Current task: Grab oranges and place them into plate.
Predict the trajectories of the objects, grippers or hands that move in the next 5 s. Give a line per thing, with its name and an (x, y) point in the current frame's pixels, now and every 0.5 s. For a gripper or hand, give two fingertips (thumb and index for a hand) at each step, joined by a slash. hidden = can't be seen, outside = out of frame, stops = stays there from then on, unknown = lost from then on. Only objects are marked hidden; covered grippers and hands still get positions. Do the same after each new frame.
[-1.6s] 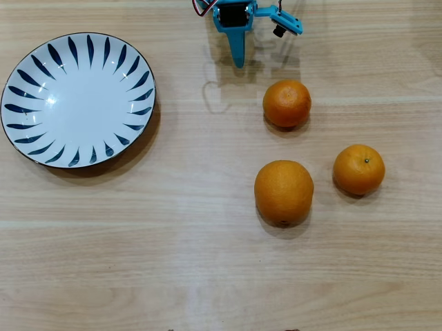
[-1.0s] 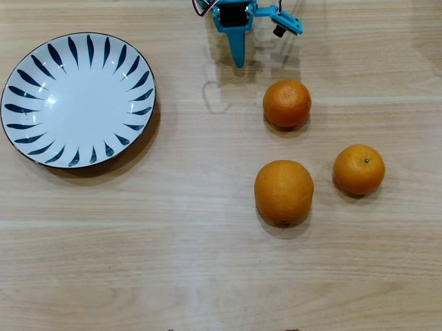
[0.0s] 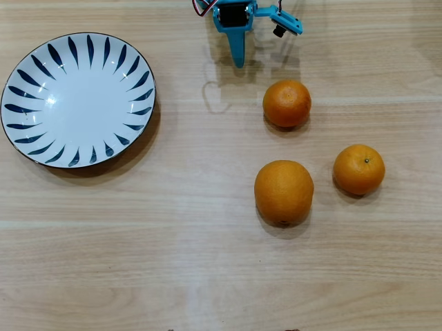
gripper: (240, 67)/(240, 67) (240, 67)/(240, 67) (240, 67)/(240, 67) (240, 67)/(240, 67) (240, 67)/(240, 67) (240, 60)/(240, 60) (261, 16)/(261, 16) (277, 16)/(274, 22) (274, 24)/(249, 37) (286, 46)/(258, 56) (302, 78)/(264, 89)

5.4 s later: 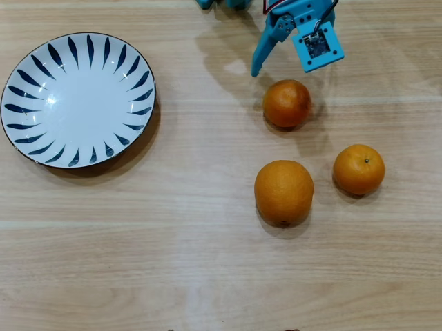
small dark orange: (287, 103) (287, 103) (287, 103) (287, 103) (287, 104) (289, 105) (246, 97) (172, 85) (98, 72) (74, 70) (83, 76)
gripper: (317, 69)/(271, 80) (310, 79)/(265, 88) (308, 89)/(264, 98) (310, 96)/(266, 106) (309, 100)/(277, 106) (308, 100)/(279, 106) (318, 107)/(287, 116) (181, 122)/(149, 115) (86, 80)/(65, 62) (103, 88)/(62, 61) (184, 113)/(130, 103)

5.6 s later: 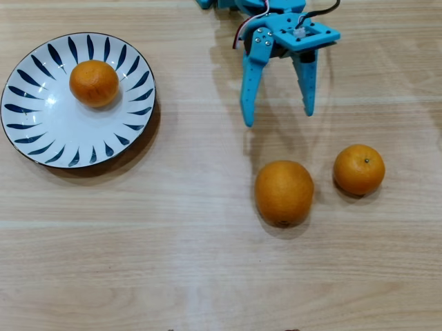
small orange with green stem: (359, 169) (359, 169) (359, 169) (359, 169) (360, 169) (360, 170) (362, 165) (328, 134) (163, 89) (88, 67) (34, 66)
human hand: outside outside outside outside outside outside outside outside outside (427, 0)/(408, 4) (392, 0)/(369, 3)
gripper: (308, 121)/(268, 131) (375, 126)/(340, 143) (379, 108)/(352, 119) (386, 147)/(347, 161) (387, 165)/(349, 178) (383, 166)/(350, 178) (387, 165)/(354, 177) (363, 139)/(326, 154) (168, 97)/(129, 90) (108, 80)/(74, 66) (44, 78)/(11, 61)

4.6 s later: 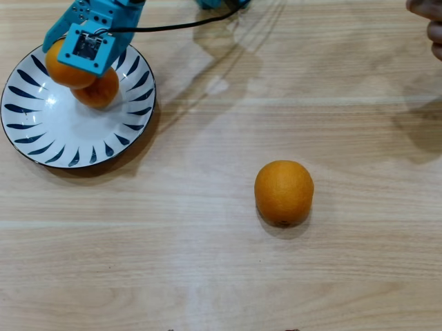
small orange with green stem: (73, 63) (36, 74) (37, 95) (31, 94) stops
large orange: (284, 193) (284, 193) (284, 193) (284, 193) (284, 193) (284, 193) (284, 193) (284, 193) (284, 193) (282, 188) (281, 181)
human hand: (427, 0)/(408, 4) (388, 0)/(364, 4) (378, 0)/(352, 7) outside outside outside outside outside outside outside outside
gripper: (95, 77)/(62, 62) (37, 81)/(3, 62) (48, 93)/(10, 75) (174, 117)/(159, 116) (297, 119)/(269, 124) (332, 162)/(289, 172) (314, 162)/(272, 163) (326, 157)/(269, 161) (332, 182)/(273, 187) (318, 198)/(265, 202) (312, 200)/(271, 203)

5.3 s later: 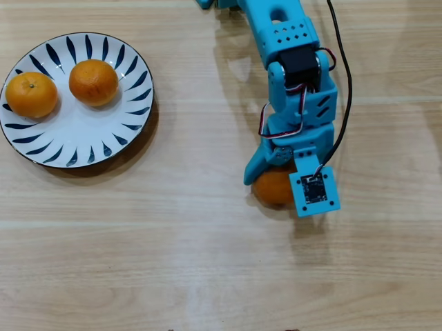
small dark orange: (93, 83) (93, 83) (93, 83) (94, 82) (95, 79) (97, 75) stops
large orange: (280, 177) (216, 152) (152, 127) (109, 118) (73, 111) (83, 114) (102, 117) stops
gripper: (303, 180)/(262, 182) (299, 173)/(256, 180) (185, 134)/(137, 135) (109, 125)/(63, 117) (102, 124)/(48, 111) (129, 132)/(99, 127) (235, 88)/(234, 89) (234, 77)/(234, 77) (238, 76)/(238, 76) stops

